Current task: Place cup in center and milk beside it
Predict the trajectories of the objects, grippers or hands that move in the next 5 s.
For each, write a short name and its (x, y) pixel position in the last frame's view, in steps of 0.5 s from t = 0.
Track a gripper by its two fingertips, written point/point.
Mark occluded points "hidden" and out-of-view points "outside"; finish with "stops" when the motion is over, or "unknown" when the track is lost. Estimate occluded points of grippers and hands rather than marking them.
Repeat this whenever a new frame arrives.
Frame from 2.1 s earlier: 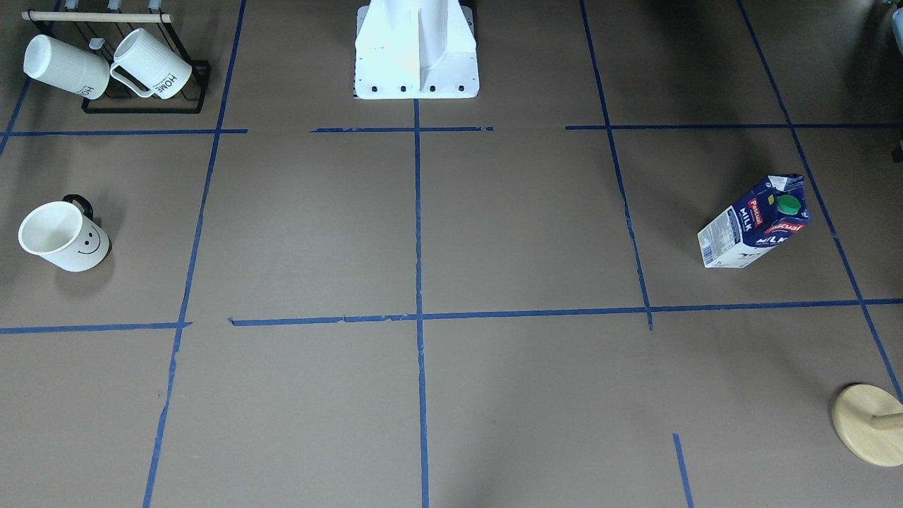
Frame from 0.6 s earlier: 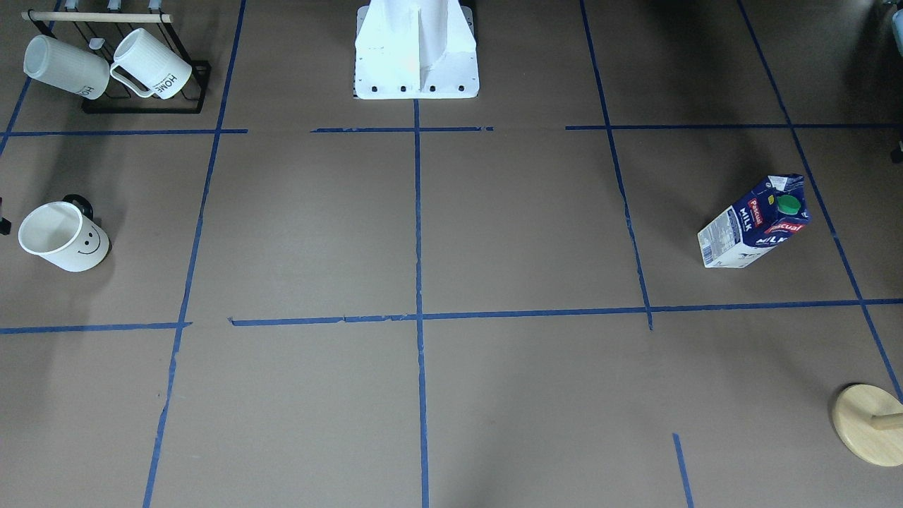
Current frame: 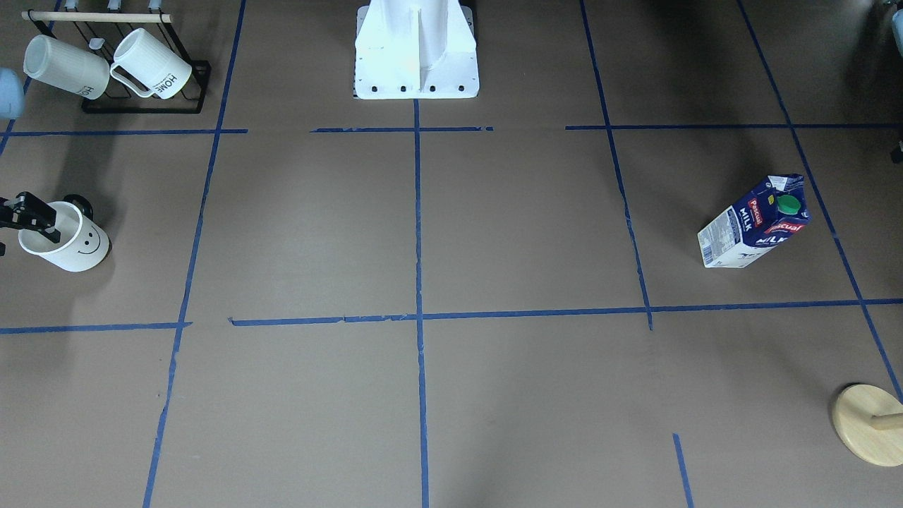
white smiley mug with black handle: (65, 236) (67, 236) (93, 242) (172, 261) (288, 268) (370, 267) (392, 265) stops
robot's right gripper: (59, 237)/(8, 250) (51, 244)/(36, 248) (53, 248)/(51, 249) (127, 276)/(124, 277) (272, 274)/(269, 274) (356, 270)/(353, 269) (369, 267)/(366, 267) (379, 268)/(365, 266) (374, 266)/(319, 261) (218, 274)/(149, 276) outside

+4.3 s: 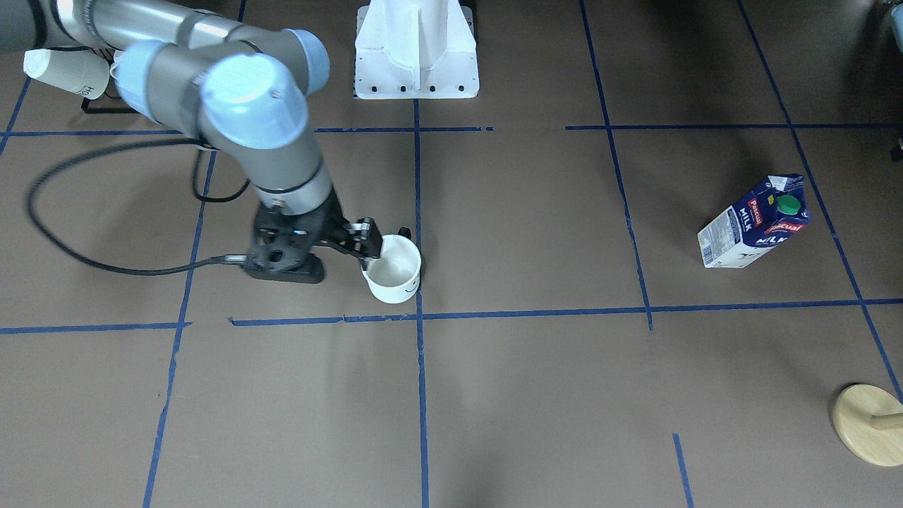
blue and white milk carton: (753, 223) (753, 223) (753, 223) (753, 223) (753, 223) (753, 223) (753, 223) (750, 225) (740, 230) (721, 234) (606, 236)
robot's left gripper: outside/(892, 156) outside/(894, 159) outside outside outside/(880, 181) (850, 198)/(796, 191) (810, 205)/(757, 202) (799, 208)/(747, 205) (778, 214)/(755, 212) (757, 220)/(732, 219) (647, 214)/(621, 214)
robot's right gripper: (292, 267)/(227, 265) (65, 277)/outside outside outside outside stops

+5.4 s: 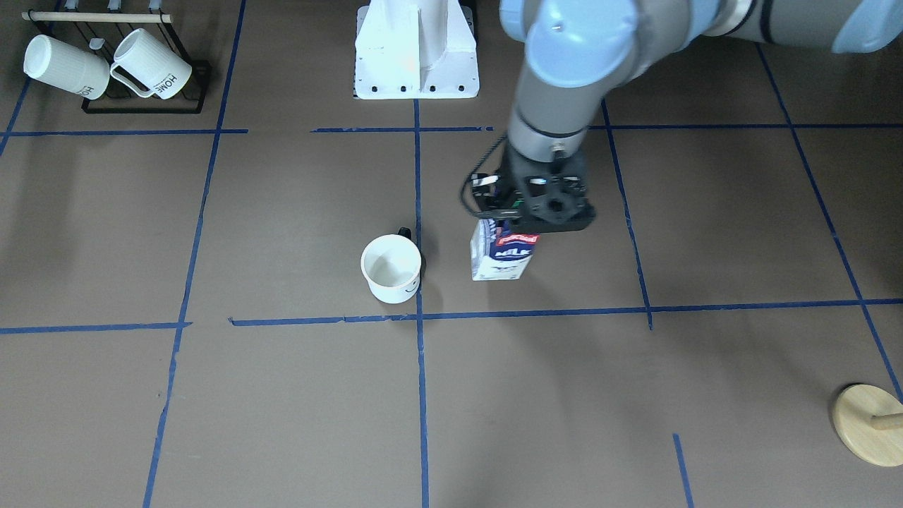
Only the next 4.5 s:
blue and white milk carton: (505, 237) (483, 243) (461, 248) (450, 251) stops
robot's left gripper: (523, 222)/(497, 224) (468, 239)/(442, 242) (468, 245)/(435, 248) (489, 236)/(428, 240) (633, 220)/(567, 214) (850, 202)/(787, 187) outside/(881, 154) outside/(896, 143) outside/(899, 142) outside

